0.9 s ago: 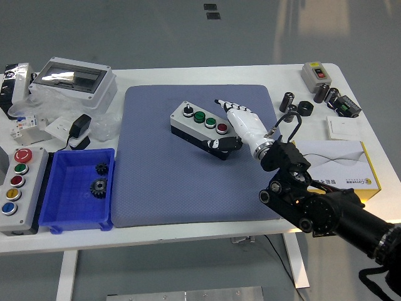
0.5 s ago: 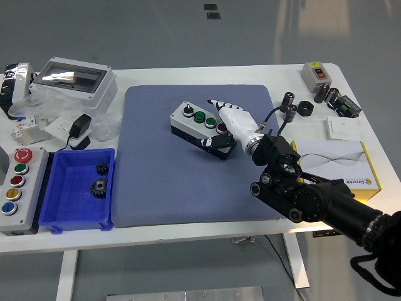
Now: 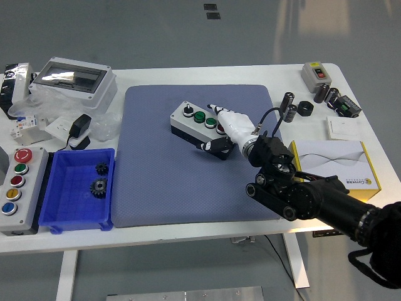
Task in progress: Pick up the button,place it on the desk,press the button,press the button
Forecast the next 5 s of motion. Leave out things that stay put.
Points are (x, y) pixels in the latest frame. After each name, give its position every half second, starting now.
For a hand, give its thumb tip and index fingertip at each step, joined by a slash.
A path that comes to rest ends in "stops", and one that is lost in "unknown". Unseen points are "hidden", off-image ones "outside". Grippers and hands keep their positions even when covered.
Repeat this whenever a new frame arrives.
grey four-button control box: (205, 129) (205, 132) (205, 137) (205, 154) (207, 166) (210, 171) (212, 173) (214, 174) (214, 174) stops
white five-fingered robot hand: (197, 146)/(208, 106) (200, 149)/(209, 113) (205, 153)/(209, 117) (212, 172)/(203, 131) (215, 184)/(202, 145) (217, 189)/(206, 151) (217, 189)/(207, 152) (219, 189)/(208, 154) (221, 187)/(207, 152) (222, 186)/(208, 148) (225, 182)/(213, 140)

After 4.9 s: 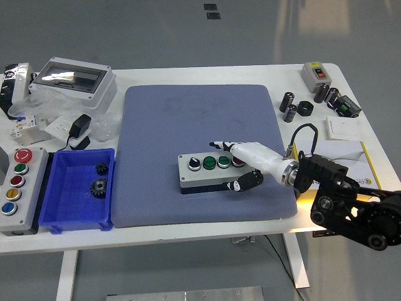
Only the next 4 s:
white five-fingered robot hand: (223, 185)/(210, 144) (233, 171)/(223, 127) (252, 187)/(236, 148) (253, 177)/(235, 152) (254, 177)/(237, 156) (253, 181)/(237, 159) (258, 159)/(242, 137) (286, 92)/(284, 64) (331, 66)/(345, 39)

